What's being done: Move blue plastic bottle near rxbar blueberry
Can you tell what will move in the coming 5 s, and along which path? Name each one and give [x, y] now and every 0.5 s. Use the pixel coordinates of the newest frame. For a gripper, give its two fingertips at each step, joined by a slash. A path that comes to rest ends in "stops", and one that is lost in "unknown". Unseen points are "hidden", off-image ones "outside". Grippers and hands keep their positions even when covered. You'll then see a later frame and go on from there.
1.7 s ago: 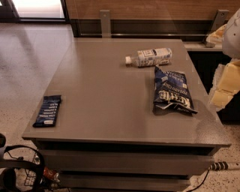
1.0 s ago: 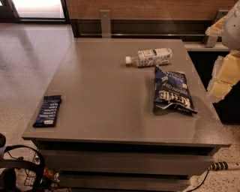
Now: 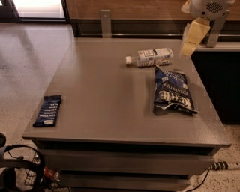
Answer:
robot gripper: [184, 57]/[182, 10] [168, 56]/[172, 14] [159, 57]/[167, 18] [155, 58]/[165, 21] [153, 58]/[164, 22] [155, 62]/[162, 25] [158, 66]/[161, 29] [159, 69]/[158, 32] [156, 72]/[151, 38] [150, 69]/[147, 43] [147, 64]/[146, 47]

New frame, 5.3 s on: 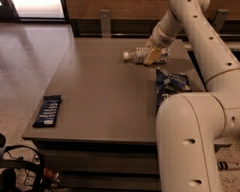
clear plastic tea bottle: [149, 56] [150, 54] [154, 50] [156, 48] [152, 50] [141, 53] [134, 54] [133, 55] [122, 62] [107, 72] [92, 82]
robot gripper: [146, 64]/[145, 47] [148, 63]/[147, 46] [153, 60]/[151, 42] [154, 59]/[152, 40] [150, 62]/[147, 42] [140, 65]/[135, 43] [134, 67]/[128, 45] [133, 67]/[127, 45] [125, 74]/[116, 52] [113, 84]/[100, 63] [100, 95]/[84, 73]

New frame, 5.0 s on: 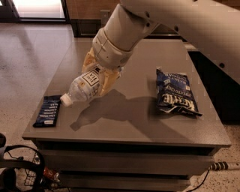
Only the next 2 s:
clear plastic tea bottle: [92, 82] [79, 94] [72, 103] [73, 109] [73, 112]
robot gripper: [100, 95]/[84, 73] [89, 105]/[70, 83] [83, 112]/[61, 94] [83, 119]/[62, 102] [83, 121]/[62, 105]

